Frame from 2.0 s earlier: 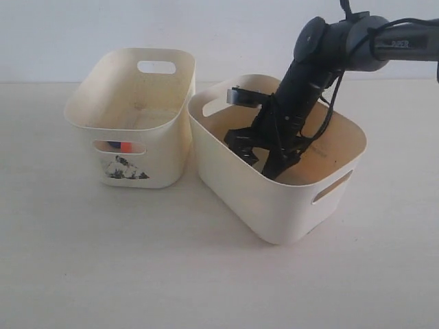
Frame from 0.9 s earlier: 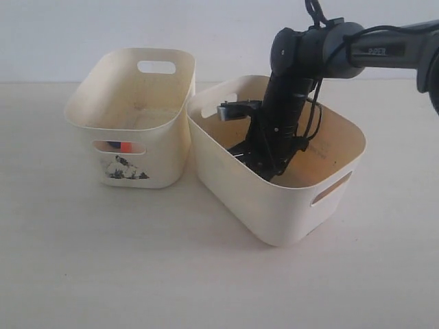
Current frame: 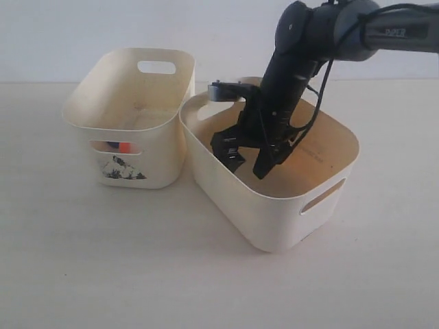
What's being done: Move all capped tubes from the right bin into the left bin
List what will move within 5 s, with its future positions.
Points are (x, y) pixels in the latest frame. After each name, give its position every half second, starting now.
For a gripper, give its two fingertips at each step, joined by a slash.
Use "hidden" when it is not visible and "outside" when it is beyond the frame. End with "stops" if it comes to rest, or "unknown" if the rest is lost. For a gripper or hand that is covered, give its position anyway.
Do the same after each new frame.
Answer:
plain cream plastic bin: (268, 163) (272, 162) (277, 160) (277, 160) (277, 160) (283, 155) (292, 147) (298, 145) stops
robot's right gripper: (218, 185)/(256, 175) (231, 199)/(245, 197) (252, 150)/(252, 150) (238, 126)/(239, 126) (253, 93)/(254, 93) (271, 84)/(271, 84) (304, 89)/(304, 89) (307, 76)/(307, 76) (263, 105)/(274, 103) (247, 133)/(286, 126) (264, 134)/(276, 133)

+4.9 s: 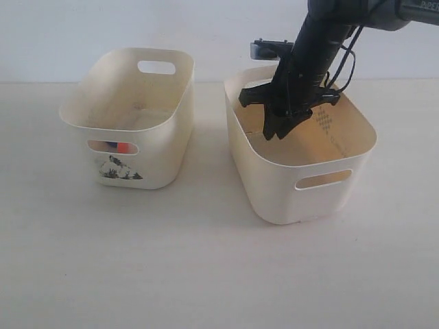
clear tube with blue cap: hidden hidden hidden hidden hidden hidden hidden hidden (264, 164) (252, 125) (156, 54)
plain cream plastic bin: (298, 145) (298, 145) (298, 145) (299, 145) (298, 145) (293, 146) (287, 147) (282, 147) stops
robot's right gripper: (265, 135)/(277, 134) (253, 131)/(287, 129) (256, 121)/(274, 124) (252, 133)/(273, 137) (240, 133)/(282, 141) (235, 146)/(278, 146) (229, 158)/(272, 155) (231, 165)/(268, 160) (245, 166)/(261, 163) (249, 106)/(267, 102) (112, 4)/(133, 4)

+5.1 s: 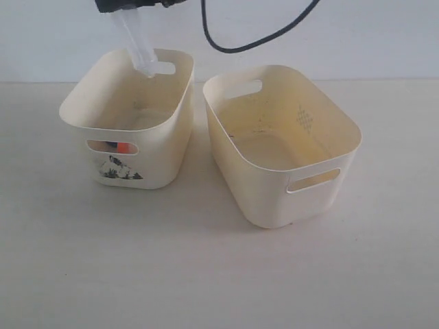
clear tube with blue cap: (136, 40) (146, 119) (162, 119) stops
robot's right gripper: (94, 1)/outside (109, 20)/(111, 20) (169, 52)/(169, 52) outside outside outside outside outside outside stops

